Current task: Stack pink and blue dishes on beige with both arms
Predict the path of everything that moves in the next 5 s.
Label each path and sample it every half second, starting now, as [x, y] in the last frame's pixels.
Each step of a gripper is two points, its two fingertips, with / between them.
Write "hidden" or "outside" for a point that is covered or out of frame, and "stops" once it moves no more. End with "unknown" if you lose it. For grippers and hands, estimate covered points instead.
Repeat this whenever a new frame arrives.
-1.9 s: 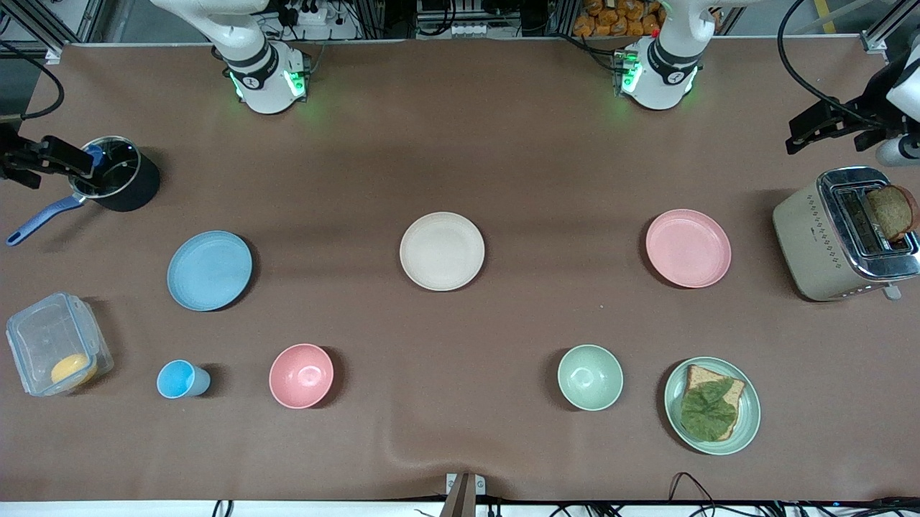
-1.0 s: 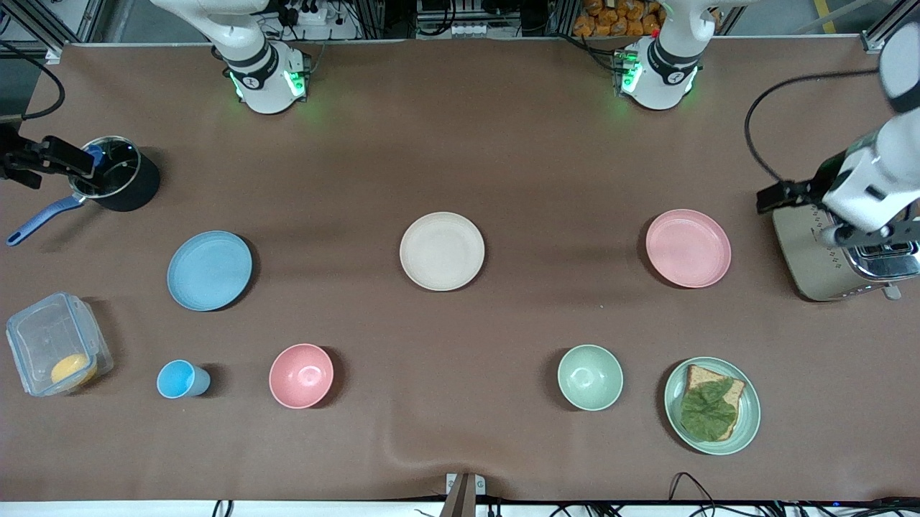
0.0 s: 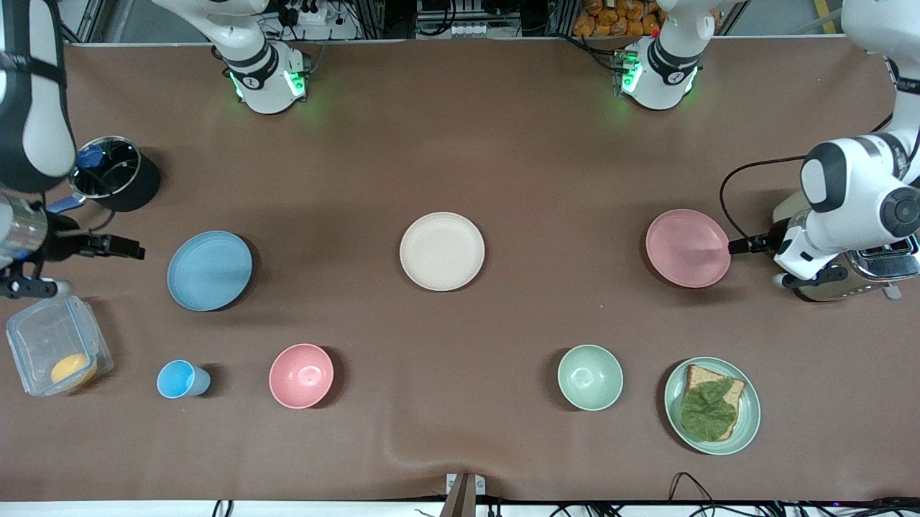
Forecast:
pink plate: [689, 248] [689, 248] [689, 248] [690, 255] [683, 260] [642, 254] [544, 240] [499, 239] [469, 241] [440, 243] [440, 245]
blue plate: [210, 270] [210, 270] [210, 270] [210, 270] [210, 270] [216, 274] [219, 277] [227, 270] [237, 261] [246, 251] [276, 248]
robot's left gripper: [731, 250]/[769, 244] [720, 254]/[752, 248] [720, 253]/[741, 249] [724, 251]/[727, 250] [719, 253]/[722, 253] [694, 250]/[696, 250] [585, 230]/[587, 230] [508, 225]/[510, 224] [488, 232]/[490, 232] [478, 230]/[480, 230] [479, 232]/[480, 232]
robot's right gripper: [95, 252]/[141, 255] [129, 285]/[168, 290] [153, 287]/[189, 291] [156, 279]/[190, 282] [167, 276]/[198, 279] [179, 278]/[189, 279] [181, 276]/[183, 276] [177, 273]/[179, 273] [180, 261]/[182, 261] [203, 249]/[204, 249] [257, 242]/[258, 242]

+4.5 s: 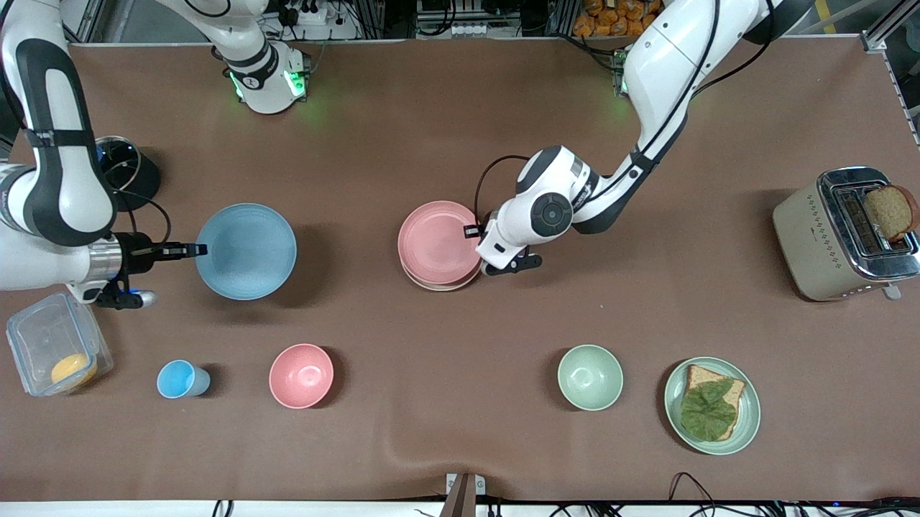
blue plate: [246, 251] [276, 248] [306, 245] [343, 242] [408, 237] [446, 235] [445, 239] stops
robot's left gripper: [478, 230]/[480, 230] [479, 232]/[480, 232] [472, 252]/[497, 247] [585, 249]/[632, 239] [706, 208]/[763, 199] [775, 183]/[833, 174] [772, 179]/[831, 170] [771, 178]/[830, 170] [772, 177]/[831, 169] stops
robot's right gripper: [203, 249]/[205, 249] [257, 242]/[259, 242] [271, 239]/[273, 240] [302, 234]/[303, 234] [392, 226]/[394, 226] [405, 223]/[407, 224] [407, 226]/[409, 227] [402, 228]/[409, 230] [342, 233]/[375, 240] [219, 240]/[260, 238] [94, 198]/[146, 189]

